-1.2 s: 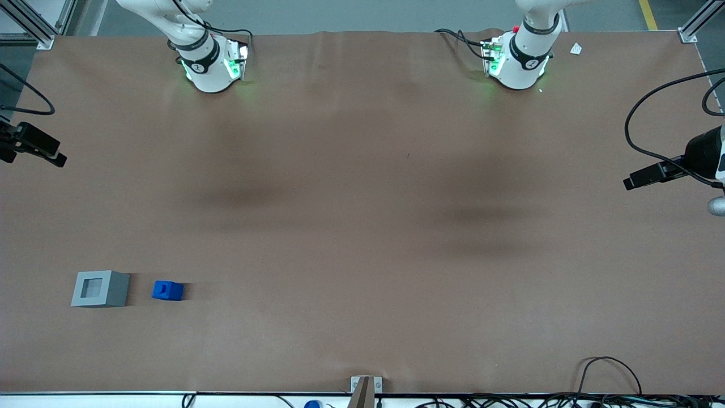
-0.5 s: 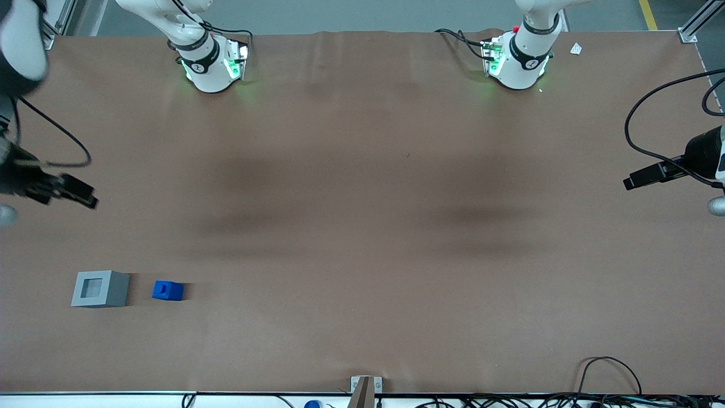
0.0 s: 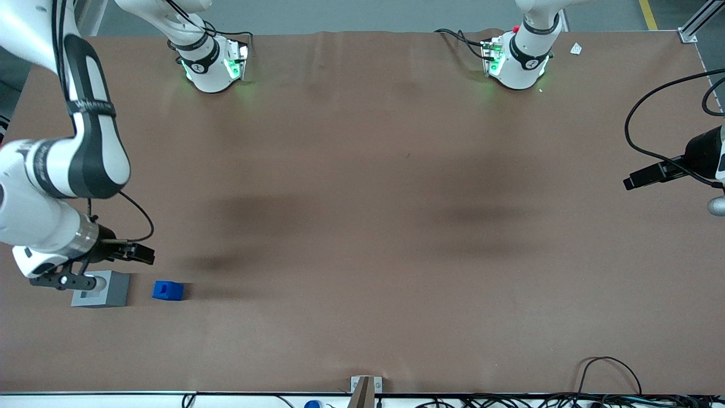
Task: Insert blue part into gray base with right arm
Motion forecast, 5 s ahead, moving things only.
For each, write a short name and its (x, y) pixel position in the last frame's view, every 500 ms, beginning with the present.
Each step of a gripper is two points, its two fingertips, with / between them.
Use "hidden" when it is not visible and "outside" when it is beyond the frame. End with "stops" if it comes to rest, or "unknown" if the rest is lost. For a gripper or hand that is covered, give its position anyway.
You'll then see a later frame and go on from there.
blue part: (168, 291) (168, 291) (168, 291) (168, 291) (161, 289) (127, 288) (93, 287) (87, 287) stops
gripper: (116, 258)/(152, 260) (135, 281)/(166, 285) (148, 293)/(178, 296) (155, 294)/(175, 297) (153, 286)/(170, 288) (97, 284)/(115, 285) (71, 290)/(90, 290) stops

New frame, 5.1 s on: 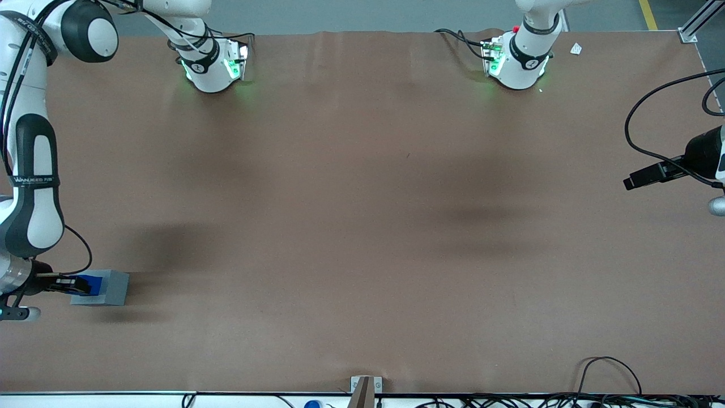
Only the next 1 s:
gripper: (72, 290)/(90, 291) (61, 287)/(93, 287) (11, 241)/(53, 240)

